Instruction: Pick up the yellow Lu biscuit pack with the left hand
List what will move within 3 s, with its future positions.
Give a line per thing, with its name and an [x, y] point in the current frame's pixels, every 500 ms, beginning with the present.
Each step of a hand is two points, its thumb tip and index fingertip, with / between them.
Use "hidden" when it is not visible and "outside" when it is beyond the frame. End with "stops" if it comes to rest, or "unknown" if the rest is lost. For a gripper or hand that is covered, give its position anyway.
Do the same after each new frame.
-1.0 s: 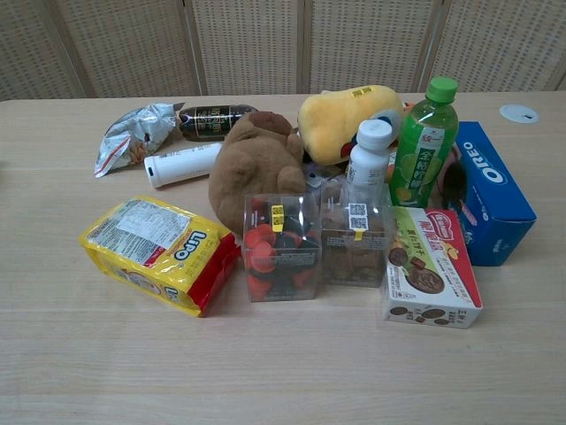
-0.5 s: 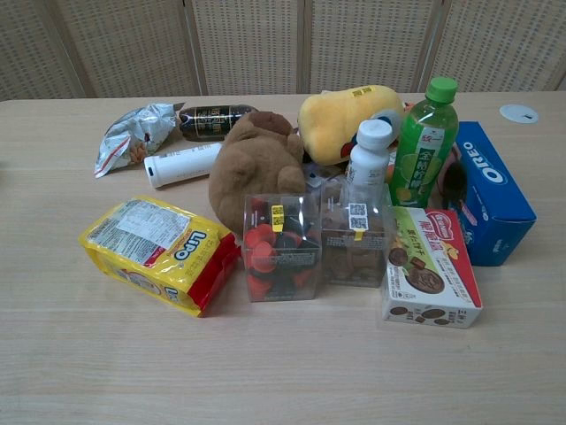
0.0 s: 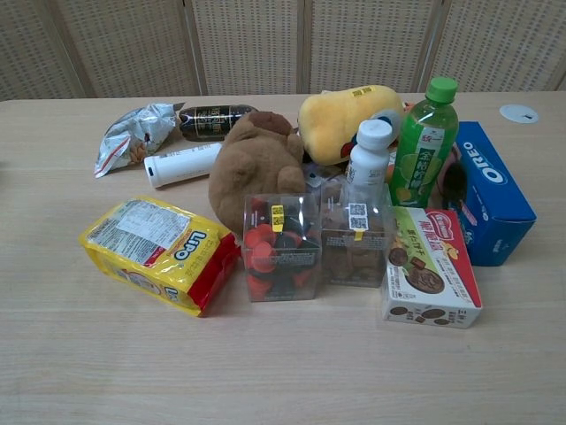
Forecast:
yellow biscuit pack: [160, 255] [160, 255] [160, 255] [171, 253] [169, 224] [109, 76] hidden
left robot hand: outside [34, 247]/[101, 158] [103, 263]/[163, 181] [146, 272]/[193, 204] [153, 249]/[189, 181] [91, 119]/[126, 23] outside

